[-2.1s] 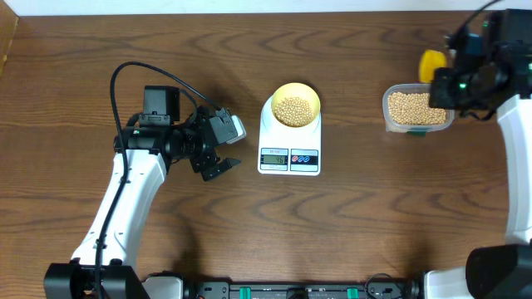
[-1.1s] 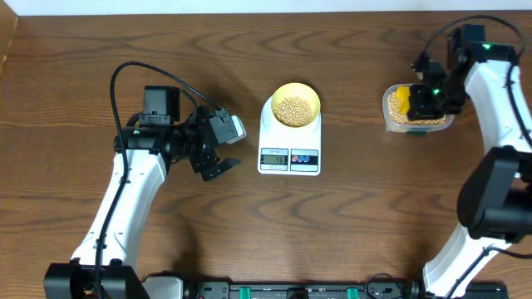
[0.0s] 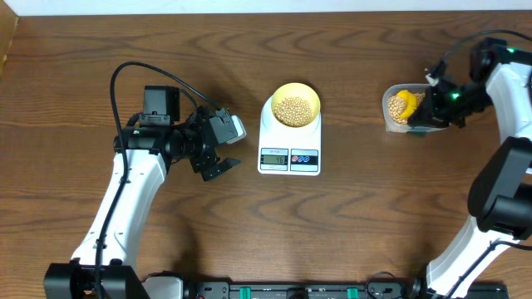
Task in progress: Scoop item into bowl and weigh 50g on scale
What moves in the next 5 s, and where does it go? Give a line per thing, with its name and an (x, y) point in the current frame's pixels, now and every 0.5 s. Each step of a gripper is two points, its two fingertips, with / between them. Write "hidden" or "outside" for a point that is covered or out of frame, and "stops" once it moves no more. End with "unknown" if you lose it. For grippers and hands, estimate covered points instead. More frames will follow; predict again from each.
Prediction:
yellow measuring scoop: (411, 107) (427, 100) (410, 89) (370, 79) (323, 83) (299, 89) (296, 92) (297, 95) (297, 98) (304, 94) (316, 85)
robot's right gripper: (410, 122)/(410, 122) (427, 116)/(427, 116) (420, 108)/(420, 108) (383, 98)/(383, 98) (327, 99)/(327, 99) (306, 110)/(306, 110) (310, 108)/(310, 108) (308, 113)/(308, 113) (310, 114)/(310, 114) (320, 108)/(320, 108) (328, 102)/(328, 102)

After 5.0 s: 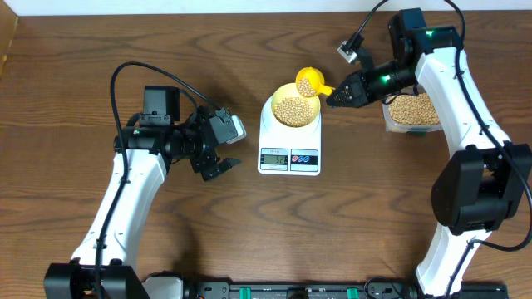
yellow measuring scoop: (316, 85) (333, 79) (389, 75) (426, 85) (428, 87) (417, 82) (370, 76) (312, 73) (304, 86) (302, 94) (300, 102)
robot's right gripper: (328, 102)/(328, 102) (335, 97)/(335, 97) (402, 90)/(402, 90) (437, 106)/(437, 106) (432, 107)/(432, 107) (431, 105)/(431, 105) (376, 87)/(376, 87) (322, 91)/(322, 91) (318, 101)/(318, 101) (317, 107)/(317, 107) (315, 115)/(315, 115)

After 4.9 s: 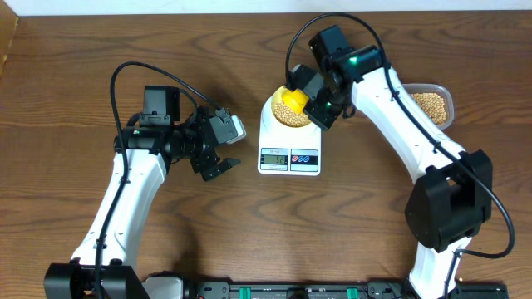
yellow measuring scoop: (299, 102) (302, 104) (293, 105) (293, 105) (293, 105) (291, 106) (290, 107) (293, 106) (297, 97) (305, 88) (308, 85)
robot's right gripper: (314, 116)/(314, 116) (317, 117)/(317, 117) (309, 118)/(309, 118) (313, 115)/(313, 115) (310, 117)/(310, 117) (306, 120)/(306, 120) (304, 121)/(304, 121) (307, 121)/(307, 121) (311, 111)/(311, 111) (321, 103)/(321, 103) (322, 102)/(322, 102)

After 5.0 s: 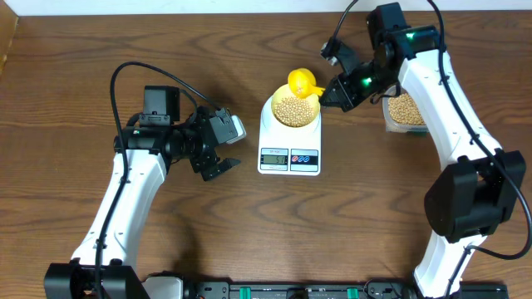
yellow measuring scoop: (308, 85) (365, 75) (401, 82) (406, 87) (364, 88) (322, 90) (302, 98) (300, 102) (292, 104) stops
robot's right gripper: (322, 102)/(322, 102) (379, 94)/(379, 94) (429, 111)/(429, 111) (432, 106)/(432, 106) (404, 92)/(404, 92) (328, 98)/(328, 98) (312, 114)/(312, 114) (317, 116)/(317, 116) (308, 118)/(308, 118) stops

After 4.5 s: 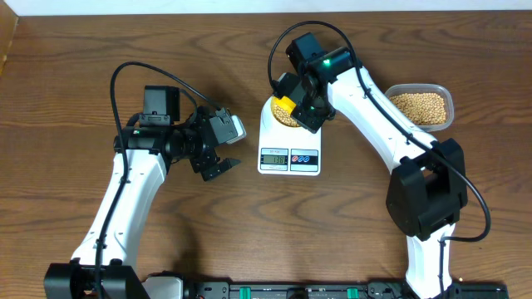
yellow measuring scoop: (288, 105) (290, 103) (292, 100) (293, 97) (296, 95) (297, 97) (293, 103) (292, 105) (295, 103) (297, 102) (300, 98)
robot's right gripper: (308, 120)/(308, 120) (309, 120)/(309, 120) (308, 116)/(308, 116) (309, 114)/(309, 114) (315, 113)/(315, 113) (312, 112)/(312, 112) (310, 118)/(310, 118) (306, 124)/(306, 124) (308, 124)/(308, 124) (310, 115)/(310, 115) (315, 111)/(315, 111)

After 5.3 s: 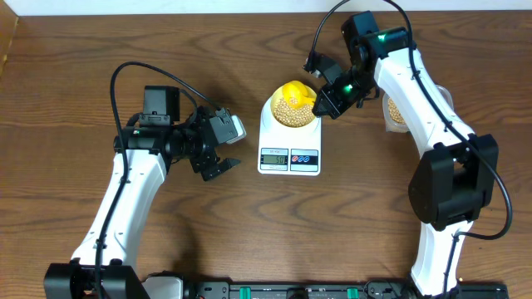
yellow measuring scoop: (301, 96) (329, 79) (396, 68) (433, 88) hidden hidden (423, 100) (417, 107) (416, 115) (417, 120) (417, 120)
robot's right gripper: (315, 112)/(315, 112) (344, 95)/(344, 95) (407, 94)/(407, 94) (449, 111)/(449, 111) (431, 118)/(431, 118) (432, 119)/(432, 119) (424, 117)/(424, 117) (417, 120)/(418, 120) (406, 119)/(424, 137) (409, 130)/(434, 152) (431, 126)/(467, 143)

